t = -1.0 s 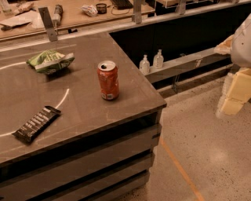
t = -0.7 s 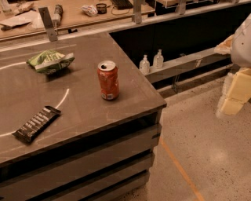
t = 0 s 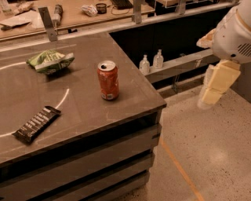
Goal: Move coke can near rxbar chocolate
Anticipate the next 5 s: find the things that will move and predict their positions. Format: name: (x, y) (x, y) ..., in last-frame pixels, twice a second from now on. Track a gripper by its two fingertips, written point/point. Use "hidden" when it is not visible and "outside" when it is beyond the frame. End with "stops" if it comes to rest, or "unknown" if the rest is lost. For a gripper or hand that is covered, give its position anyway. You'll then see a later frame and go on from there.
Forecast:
red coke can: (108, 80) (108, 80) (108, 80) (108, 80) (108, 80) (108, 80) (108, 80) (101, 80) (95, 80) (80, 79) (70, 82)
robot gripper with yellow fingers: (203, 106)/(198, 44) (187, 102)/(182, 43) (171, 98)/(166, 43) (153, 94)/(150, 43) (133, 91)/(131, 44) (117, 93)/(116, 50) (104, 93)/(103, 60) (96, 89)/(96, 63) (89, 84)/(90, 65) (75, 84)/(75, 63) (65, 88)/(64, 67)

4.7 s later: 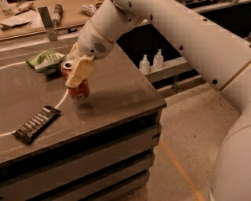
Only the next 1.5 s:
red coke can: (75, 80) (67, 84) (62, 86) (60, 86)
robot gripper with yellow fingers: (70, 85)/(70, 64) (62, 89)/(61, 68) (57, 91)/(56, 70) (55, 92)/(53, 71)

